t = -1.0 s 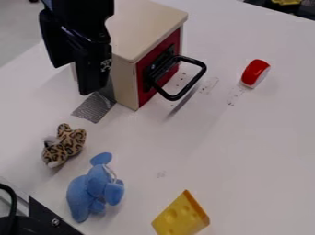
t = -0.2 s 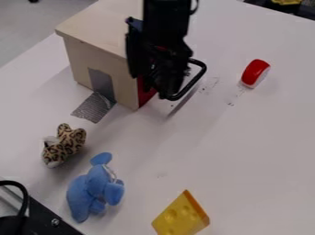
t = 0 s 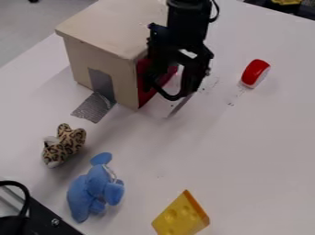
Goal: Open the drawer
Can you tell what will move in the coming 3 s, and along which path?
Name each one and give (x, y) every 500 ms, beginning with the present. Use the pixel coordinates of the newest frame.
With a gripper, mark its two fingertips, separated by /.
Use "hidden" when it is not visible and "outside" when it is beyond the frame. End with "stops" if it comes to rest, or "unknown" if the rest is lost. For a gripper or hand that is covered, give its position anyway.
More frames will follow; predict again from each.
red-fronted wooden drawer: (127, 55) (127, 55) (127, 55) (147, 63) (167, 70) (180, 75) (188, 78)
black robot gripper: (153, 79)/(185, 97) (165, 78)/(196, 96) (172, 97)/(196, 112) (199, 108)/(216, 119) (225, 119)/(237, 126) (241, 119)/(258, 129) (249, 111)/(279, 128)

